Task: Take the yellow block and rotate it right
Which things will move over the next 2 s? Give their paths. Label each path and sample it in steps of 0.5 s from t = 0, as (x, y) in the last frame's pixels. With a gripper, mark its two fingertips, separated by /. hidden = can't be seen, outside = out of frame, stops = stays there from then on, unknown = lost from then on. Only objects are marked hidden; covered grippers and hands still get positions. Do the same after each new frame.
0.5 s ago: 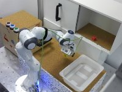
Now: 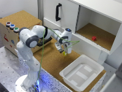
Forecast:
yellow block: (65, 53) (65, 54) (65, 55) (66, 56) (66, 57)
gripper: (66, 52)/(65, 50) (66, 52)/(66, 50) (65, 54)/(67, 52) (65, 54)/(67, 53) (64, 56)/(67, 51)

